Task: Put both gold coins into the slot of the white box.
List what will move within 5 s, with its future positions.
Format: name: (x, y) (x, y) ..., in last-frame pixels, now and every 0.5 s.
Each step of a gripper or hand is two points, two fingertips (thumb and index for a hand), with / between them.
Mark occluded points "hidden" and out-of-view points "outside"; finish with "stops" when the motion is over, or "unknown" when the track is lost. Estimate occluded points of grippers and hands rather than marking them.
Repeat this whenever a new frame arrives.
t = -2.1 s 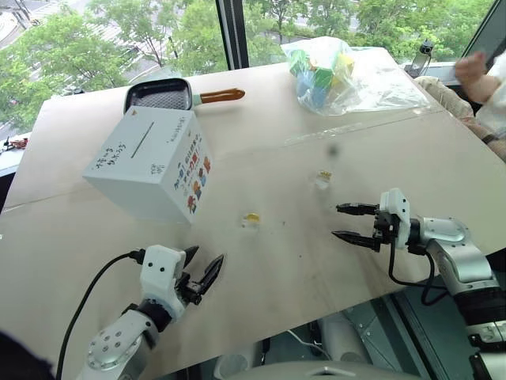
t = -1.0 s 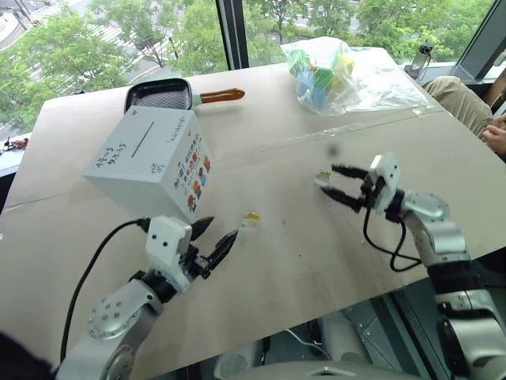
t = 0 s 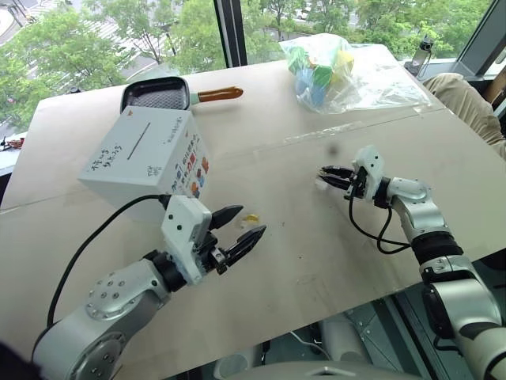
gold coin: (324, 174) (326, 167) (293, 154) (270, 163) (265, 164) (262, 165) (184, 114) (138, 110) hidden hidden hidden
left gripper: (244, 207)/(266, 226) (243, 204)/(266, 222) (236, 161)/(239, 157) (259, 163)/(262, 158) (258, 163)/(261, 159) (258, 162)/(260, 160) (182, 109)/(185, 108) (136, 111)/(139, 114) (132, 129)/(135, 132) (144, 130)/(157, 135) (166, 147)/(191, 157)
right gripper: (321, 169)/(318, 175) (323, 163)/(321, 167) (294, 144)/(292, 145) (270, 152)/(267, 154) (266, 151)/(263, 153) (264, 150)/(260, 152) (300, 125)/(297, 143) (287, 122)/(285, 152) (285, 123)/(283, 153) (278, 145)/(275, 173) (266, 177)/(262, 204)
human hand on the left: outside outside outside outside outside (493, 120)/(482, 129) (488, 118)/(478, 125) (493, 113)/(485, 120) (497, 109)/(489, 117) (491, 115)/(483, 123) (485, 118)/(477, 126)

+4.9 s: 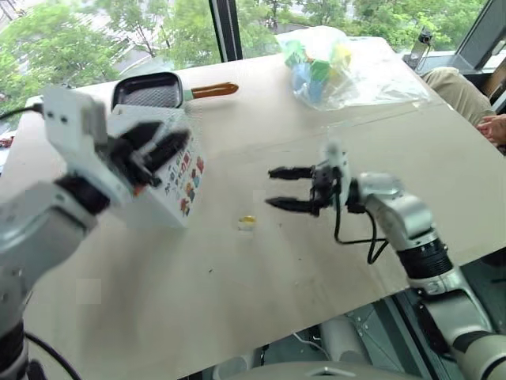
gold coin: (247, 217) (247, 217) (247, 217) (245, 218) (244, 218) (243, 218) (236, 195) (232, 180) (228, 166) (218, 152) (178, 128)
left gripper: (162, 122)/(190, 131) (180, 247)/(198, 262) (183, 245)/(202, 262) (177, 241)/(198, 256) (176, 239)/(196, 254) (174, 240)/(195, 255) (189, 223)/(209, 235) (202, 196)/(215, 202) (216, 169)/(222, 169) (214, 148)/(216, 146) (175, 124)/(178, 124)
right gripper: (268, 173)/(265, 201) (258, 193)/(248, 217) (253, 211)/(253, 215) (254, 201)/(248, 219) (245, 205)/(240, 225) (237, 215)/(236, 219) (231, 189)/(230, 193) (228, 172)/(227, 175) (225, 155)/(223, 157) (227, 141)/(224, 147) (237, 134)/(234, 156)
human hand on the left: (485, 118)/(478, 127) (484, 119)/(474, 126) (474, 116)/(464, 123) (483, 113)/(474, 122) (490, 97)/(482, 118) (479, 118)/(469, 127) (488, 117)/(480, 125) (488, 113)/(481, 122) stops
human hand on the right: (493, 122)/(482, 131) (495, 113)/(481, 124) (493, 112)/(481, 121) (491, 127)/(477, 127) (489, 129)/(477, 127) (489, 113)/(482, 126) (498, 116)/(488, 124) (496, 120)/(485, 124) (494, 124)/(482, 124) (493, 126)/(481, 125) (494, 121)/(484, 123)

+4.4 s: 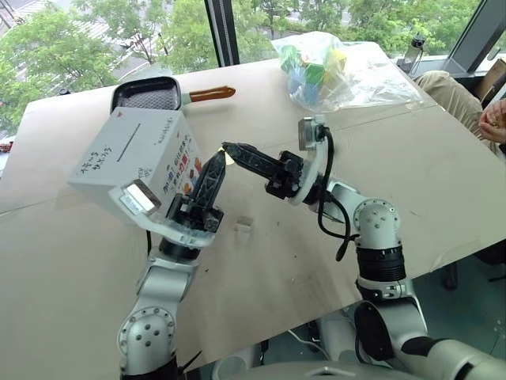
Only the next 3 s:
gold coin: (226, 157) (186, 133) (145, 109) hidden hidden hidden hidden
left gripper: (221, 153)/(224, 150) (183, 128)/(186, 128) (145, 104)/(148, 106) (124, 110)/(127, 112) (124, 136)/(127, 138) (112, 122)/(143, 124) (149, 109)/(205, 126)
right gripper: (225, 142)/(221, 145) (235, 136)/(232, 154) (246, 128)/(243, 163) (250, 121)/(247, 166) (248, 117)/(246, 162) (254, 120)/(250, 164) (267, 136)/(263, 177)
human hand on the left: (489, 108)/(482, 117) (488, 110)/(480, 119) (487, 113)/(478, 121) (485, 115)/(477, 122) (486, 105)/(476, 116) (495, 106)/(485, 116) (501, 112)/(493, 120)
human hand on the right: (493, 127)/(481, 125) (494, 122)/(483, 124) (496, 116)/(486, 122) (495, 114)/(493, 123) (493, 115)/(487, 120) (495, 121)/(485, 123) (498, 126)/(489, 127)

